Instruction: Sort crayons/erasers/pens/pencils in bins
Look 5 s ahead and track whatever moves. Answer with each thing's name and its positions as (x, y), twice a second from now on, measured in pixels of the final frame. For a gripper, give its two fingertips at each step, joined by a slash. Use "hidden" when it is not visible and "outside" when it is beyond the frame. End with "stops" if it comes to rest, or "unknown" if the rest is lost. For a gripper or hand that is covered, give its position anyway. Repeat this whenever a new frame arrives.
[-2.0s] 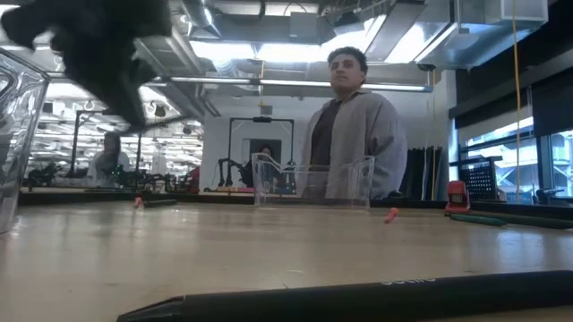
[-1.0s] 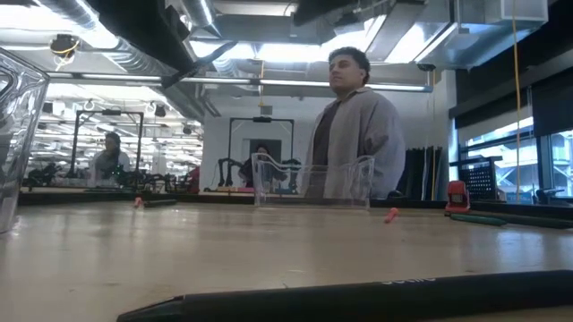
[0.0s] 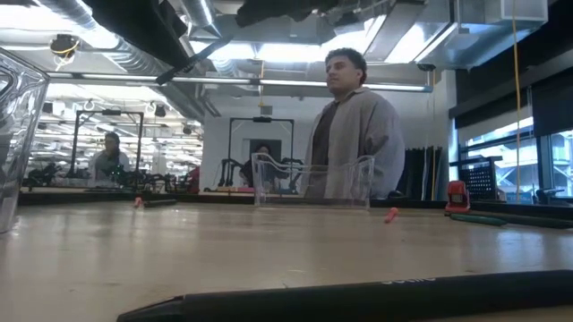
black pen: (194, 60) (195, 60) (196, 60) (197, 60) (197, 60) (202, 66) (218, 69) (289, 34) hidden hidden hidden
robot's left gripper: (185, 68)/(185, 68) (186, 68)/(186, 68) (187, 67)/(187, 67) (187, 67)/(187, 67) (187, 68)/(187, 67) (197, 74)/(191, 69) (183, 66)/(173, 57) (154, 23)/(137, 9) (138, 6)/outside outside outside
robot's right gripper: (240, 15)/(238, 22) (229, 33)/(227, 38) (214, 49)/(214, 51) (214, 51)/(214, 52) (213, 49)/(213, 49) (214, 49)/(213, 50) (228, 62)/(228, 63) (305, 3)/(304, 8) outside outside outside

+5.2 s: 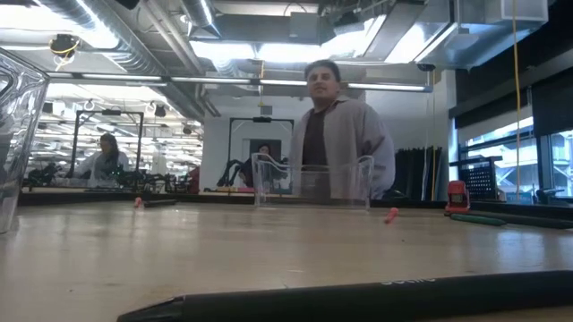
robot's left gripper: outside outside outside (156, 5)/outside (177, 82)/(178, 75) (154, 128)/(163, 126) (148, 158)/(157, 158) (149, 191)/(158, 192) (148, 192)/(157, 193) (149, 200)/(159, 201) (147, 200)/(157, 202)
robot's right gripper: outside outside outside outside outside/(498, 7) (428, 14)/(422, 24) (358, 29)/(354, 36) (339, 38)/(337, 44) stops

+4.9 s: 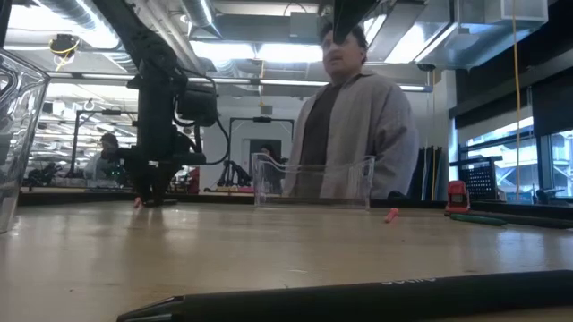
black pen: (159, 203) (159, 203) (164, 201) (171, 194) (188, 166) (218, 122) (258, 85) (286, 104) (305, 150) (304, 157) (300, 166)
robot's left gripper: (147, 201)/(157, 202) (143, 206)/(153, 208) (147, 207)/(151, 208) (152, 204)/(153, 204) (173, 174)/(173, 174) (202, 131)/(202, 131) (248, 93)/(248, 92) (294, 93)/(294, 93) (289, 156)/(290, 156) (283, 166)/(283, 166) (280, 173)/(280, 173)
robot's right gripper: (339, 38)/(336, 44) (339, 38)/(336, 44) (339, 38)/(336, 44) (341, 39)/(338, 44) (341, 0)/(339, 7) (351, 17)/(352, 18) (352, 18)/(353, 19) (352, 18)/(353, 19) (349, 17)/(351, 17) stops

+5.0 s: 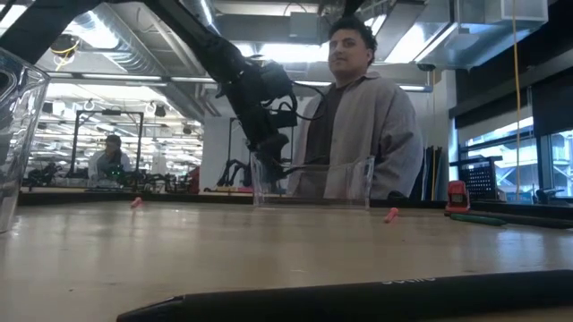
black pen: (300, 166) (299, 202) stops
black pen with white logo: (365, 301) (365, 301) (365, 301) (365, 301) (365, 301) (365, 301) (365, 301) (366, 301) (364, 299) (351, 293) (304, 262)
robot's left gripper: (280, 173)/(280, 173) (280, 172)/(282, 173) (273, 121)/(275, 122) (216, 111)/(218, 110) (164, 105)/(164, 101) (177, 54)/(173, 49) (187, 15)/(180, 8) outside (197, 1)/outside (197, 1)/outside outside
robot's right gripper: (347, 16)/(350, 15) (347, 16)/(350, 15) (349, 20)/(351, 20) (345, 23)/(347, 25) outside/(331, 7) outside outside/(521, 163) outside/(500, 289) outside/(500, 301) (535, 318)/(504, 305) (466, 287)/(450, 281)

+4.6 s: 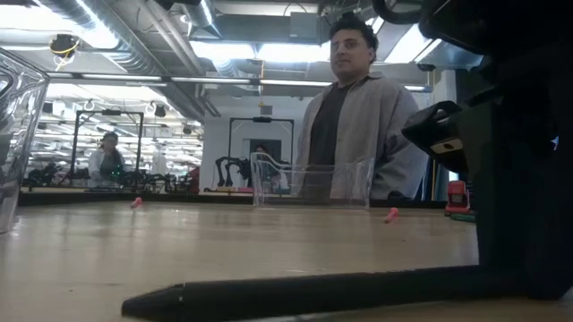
black pen with white logo: (347, 292) (294, 255) (269, 208) (262, 122) (278, 108) (296, 124) (309, 153) (309, 166) (310, 174) (310, 197) (311, 202)
robot's left gripper: (197, 0)/outside outside outside outside (179, 0)/outside (200, 26)/(198, 22) (202, 31)/(201, 28) (202, 31)/(201, 28) (202, 31)/(201, 28) (202, 31)/(201, 28) (191, 48)/(192, 44)
robot's right gripper: (530, 317)/(502, 305) (437, 274)/(425, 270) (354, 235)/(352, 235) (305, 121)/(305, 124) (308, 108)/(309, 109) (322, 127)/(324, 127) (328, 160)/(329, 160) (330, 169)/(332, 168) (331, 175)/(332, 174) (330, 176)/(333, 173) (326, 129)/(329, 128)

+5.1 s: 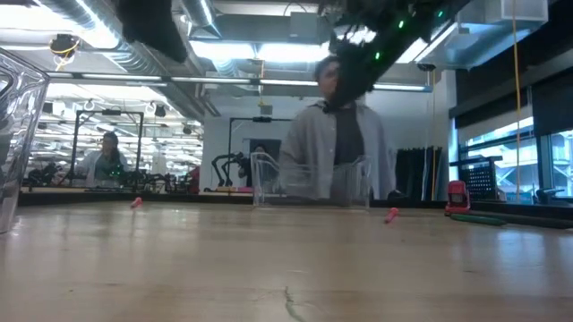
robot's left gripper: (184, 58)/(187, 55) (147, 95)/(155, 93) (138, 123)/(147, 123) (124, 145)/(134, 146) (103, 163)/(113, 164) (126, 177)/(136, 177) (129, 194)/(140, 193) (131, 200)/(141, 199) (115, 205)/(127, 204) (102, 206)/(113, 206) (105, 206)/(111, 206)
robot's right gripper: (324, 115)/(327, 114) (337, 77)/(335, 79) (367, 52)/(358, 58) (392, 63)/(384, 69) stops

